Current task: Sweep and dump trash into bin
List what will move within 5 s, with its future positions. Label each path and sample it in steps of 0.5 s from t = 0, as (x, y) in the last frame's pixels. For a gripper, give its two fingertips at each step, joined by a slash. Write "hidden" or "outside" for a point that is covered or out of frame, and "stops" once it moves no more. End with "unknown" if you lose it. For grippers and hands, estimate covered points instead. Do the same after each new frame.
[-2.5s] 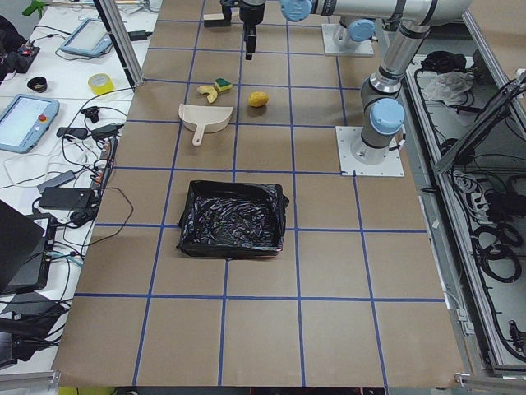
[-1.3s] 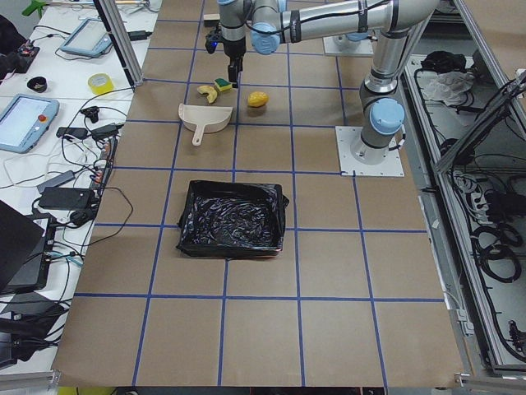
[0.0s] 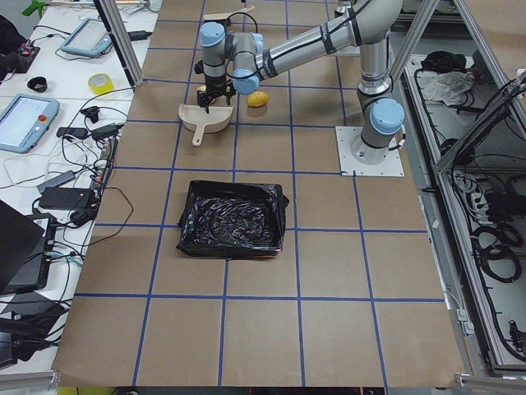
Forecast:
hand brush with black bristles: (225, 17) (225, 17) (225, 17) (225, 17) (225, 17) (225, 17) (223, 19) (223, 24) (229, 41) (235, 58) (238, 68)
robot's left gripper: (209, 112)/(228, 105) (196, 120)/(218, 121) (191, 128)/(212, 132) (191, 134)/(212, 135) (194, 134)/(208, 134) (197, 133)/(205, 133) stops
robot's right gripper: (243, 3)/outside (244, 14)/(242, 5) (246, 19)/(245, 11) (247, 19)/(245, 13) (246, 18)/(245, 13) (246, 17)/(245, 15) (245, 16)/(245, 14) (242, 28)/(242, 25) (245, 47)/(246, 44) (252, 63)/(254, 60) (258, 74)/(259, 71)

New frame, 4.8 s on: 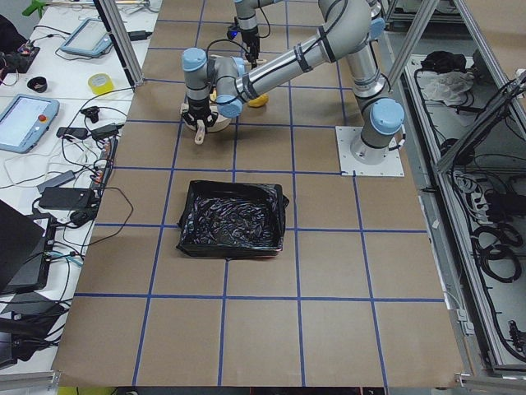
beige dustpan: (205, 118) (205, 118) (205, 118) (205, 118) (205, 118) (205, 118) (206, 117) (207, 117) (210, 118) (232, 117) (254, 116)
hand brush with black bristles: (238, 68) hidden hidden hidden (210, 101) (223, 112) (232, 107) hidden hidden hidden (265, 72)
curved croissant piece: (209, 93) (209, 93) (208, 93) (199, 97) (190, 101) (191, 105) (192, 104) (192, 104) (196, 104) (217, 103) (238, 102)
yellow and green sponge: hidden hidden hidden hidden hidden (202, 118) (202, 117) (203, 117) (206, 117) (229, 116) (252, 116)
robot's left gripper: (199, 132)/(206, 133) (199, 132)/(206, 133) (199, 132)/(206, 133) (199, 132)/(206, 133) (199, 132)/(206, 132) (198, 131)/(206, 132) (198, 130)/(206, 131) (198, 130)/(206, 131) (201, 133)/(209, 133) (226, 131)/(234, 132) (255, 129)/(263, 130)
robot's right gripper: (255, 69)/(257, 66) (258, 80)/(260, 77) (247, 87)/(249, 84) (234, 96)/(235, 93) (233, 110)/(235, 107) (242, 118)/(244, 115) (251, 114)/(253, 111) (247, 100)/(249, 97) (249, 83)/(251, 79) (268, 68)/(269, 64) (289, 66)/(290, 62)

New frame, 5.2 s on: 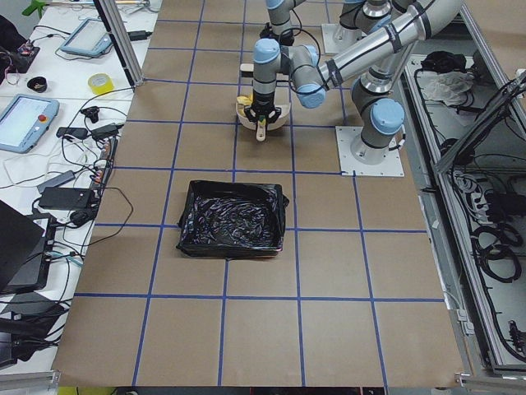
beige dustpan: (263, 116) (262, 118) (260, 119) (259, 121) (258, 121) (258, 120) (257, 120) (255, 118) (250, 114) (255, 136) (260, 157)
hand brush with black bristles: (265, 72) (264, 81) (263, 89) (262, 97) (260, 109) (259, 107) (259, 101) (255, 90) (241, 62) (231, 46) (222, 30)
curved croissant piece: (247, 102) (246, 104) (244, 107) (243, 109) (243, 113) (243, 113) (242, 111) (240, 108) (234, 105) (237, 126) (240, 148)
yellow and green sponge: (261, 116) (260, 118) (259, 121) (258, 123) (258, 123) (258, 123) (257, 123) (255, 121) (249, 117) hidden hidden
robot's left gripper: (258, 130)/(265, 130) (255, 133)/(263, 133) (255, 136)/(262, 136) (255, 136)/(262, 136) (254, 136)/(262, 137) (254, 136)/(262, 136) (254, 136)/(261, 136) (252, 133)/(260, 134) (245, 128)/(252, 128) (232, 126)/(240, 126) (243, 161)/(252, 161)
robot's right gripper: (291, 72)/(292, 68) (291, 83)/(292, 80) (290, 88)/(290, 84) (287, 100)/(288, 96) (284, 116)/(285, 112) (284, 115)/(285, 111) (286, 106)/(287, 102) (284, 95)/(284, 91) (268, 63)/(269, 59) (248, 30)/(248, 26) (238, 12)/(239, 9)

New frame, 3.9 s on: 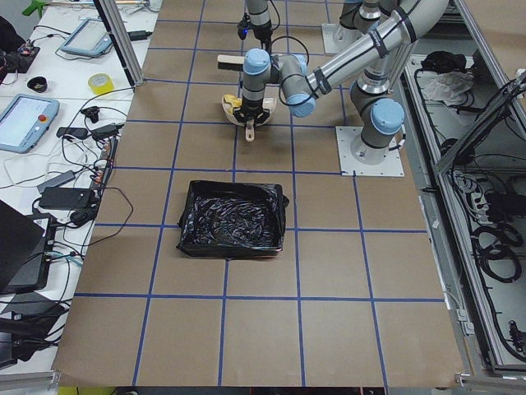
beige dustpan: (249, 112) (254, 133) (259, 154) (264, 176) (266, 196) (266, 216) (264, 234) (254, 218) (243, 196) (240, 189) (235, 185)
hand brush with black bristles: (242, 64) (232, 48) (223, 32) (214, 16) (217, 15) (221, 15) (224, 16) (225, 17) stops
curved croissant piece: (233, 102) (236, 124) (239, 145) (242, 167) (244, 189) (245, 211) hidden hidden (245, 226) stops
yellow and green sponge: (249, 117) hidden hidden hidden hidden hidden (257, 233) hidden hidden hidden (221, 227)
yellow potato-shaped lump: hidden hidden hidden (260, 171) hidden hidden hidden hidden (249, 203) stops
robot's left gripper: (247, 129)/(254, 129) (233, 125)/(241, 125) (240, 155)/(249, 155) (263, 202)/(274, 202) (269, 232)/(280, 230) (271, 250)/(282, 247) (256, 250)/(268, 247) (240, 234)/(252, 232) (221, 194)/(232, 191) (219, 181)/(231, 178) (215, 180)/(227, 178)
robot's right gripper: (271, 66)/(271, 63) (250, 33)/(250, 30) (240, 13)/(240, 10) (234, 16)/(235, 14) (242, 16)/(242, 13) (244, 16)/(244, 13) (244, 18)/(244, 15) (245, 18)/(245, 15) (244, 19)/(244, 12) (242, 12)/(242, 1) outside

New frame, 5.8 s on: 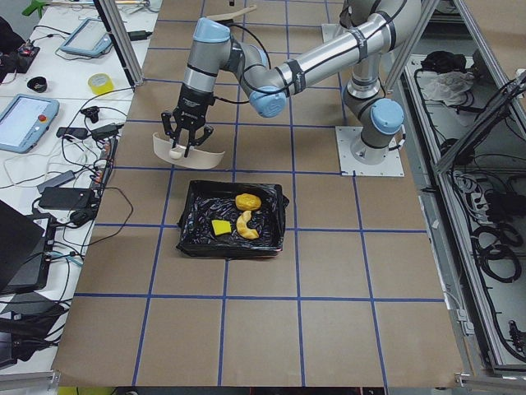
beige dustpan: (187, 155) (194, 135) (200, 116) (203, 120) stops
robot's left gripper: (175, 153)/(186, 157) (186, 145)/(196, 147) (195, 134)/(203, 134) (197, 137)/(205, 138) (197, 137)/(204, 138) (195, 138)/(203, 139) (191, 137)/(207, 137) (193, 117)/(216, 116) (222, 87)/(244, 80) (234, 82)/(251, 68) (240, 75)/(246, 57)
robot's right gripper: (232, 7)/outside (233, 3)/outside outside outside outside stops

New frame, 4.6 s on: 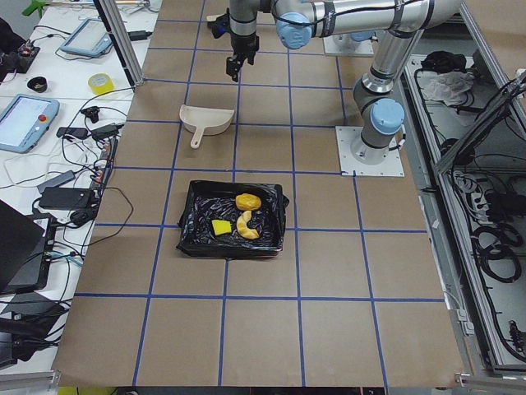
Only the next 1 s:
robot's left gripper: (236, 81)/(250, 66) (240, 72)/(245, 54) (245, 70)/(242, 54)

